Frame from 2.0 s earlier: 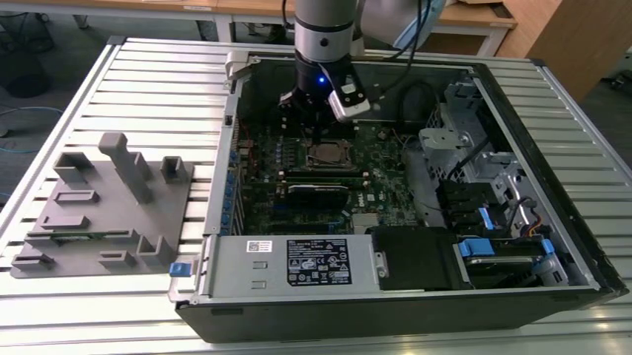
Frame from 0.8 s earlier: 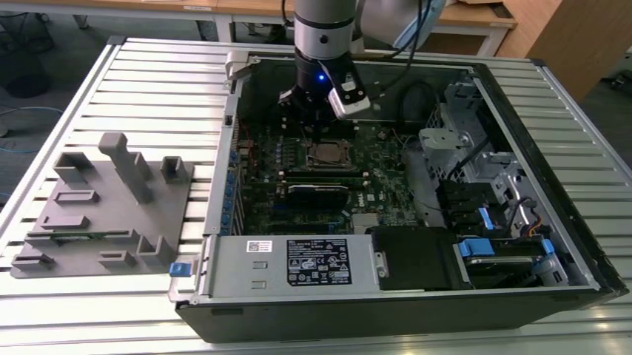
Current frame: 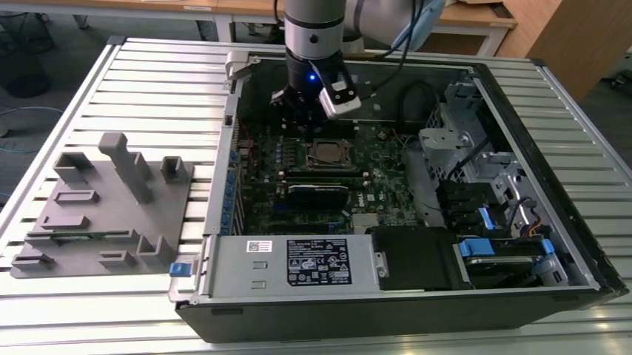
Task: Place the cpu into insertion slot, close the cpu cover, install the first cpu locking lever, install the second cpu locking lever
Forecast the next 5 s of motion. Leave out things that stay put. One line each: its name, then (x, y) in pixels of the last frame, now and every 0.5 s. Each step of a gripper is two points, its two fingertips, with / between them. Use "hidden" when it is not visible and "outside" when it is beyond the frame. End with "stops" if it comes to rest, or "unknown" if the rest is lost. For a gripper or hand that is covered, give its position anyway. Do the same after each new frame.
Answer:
gripper: (312, 148)/(312, 148) (306, 148)/(306, 148) (302, 148)/(301, 148) (301, 148)/(301, 148) (301, 147)/(301, 147) (301, 144)/(301, 144) (302, 143)/(301, 143) (299, 143)/(299, 143) (296, 144)/(295, 144) stops

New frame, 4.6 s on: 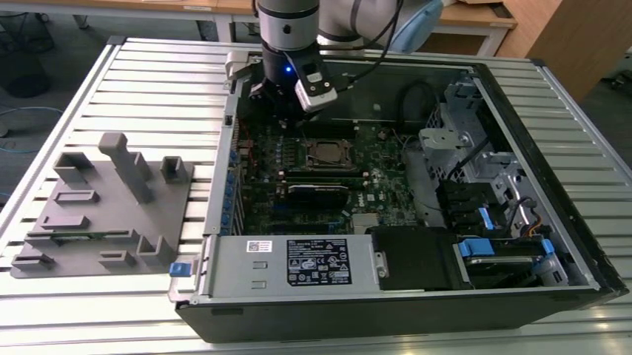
gripper: (294, 143)/(294, 143) (294, 140)/(294, 140) (292, 139)/(292, 139) (291, 138)/(291, 138) (291, 137)/(291, 137) (291, 135)/(291, 135) (291, 135)/(291, 135) (290, 133)/(290, 133) stops

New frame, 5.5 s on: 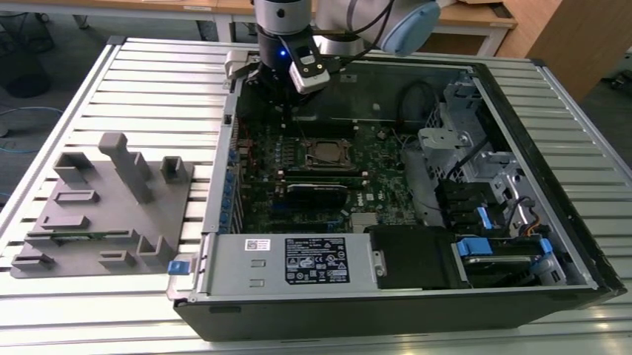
gripper: (290, 129)/(289, 129) (289, 129)/(289, 129) (289, 129)/(289, 129) (289, 128)/(289, 128) (289, 127)/(289, 127) (290, 125)/(290, 125) (290, 125)/(290, 125) (291, 126)/(291, 126) (294, 127)/(294, 127) (299, 128)/(299, 128) (304, 129)/(304, 129)

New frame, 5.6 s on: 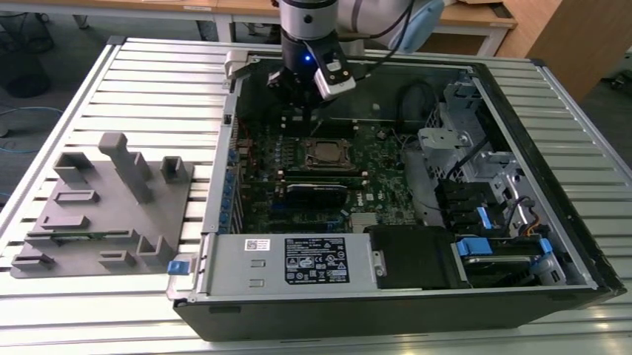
gripper: (308, 130)/(308, 130) (310, 130)/(310, 130) (310, 130)/(310, 130) (311, 130)/(311, 130) (312, 130)/(312, 130) (316, 130)/(316, 130) (317, 130)/(316, 130) (317, 130)/(317, 130) (320, 130)/(320, 130) stops

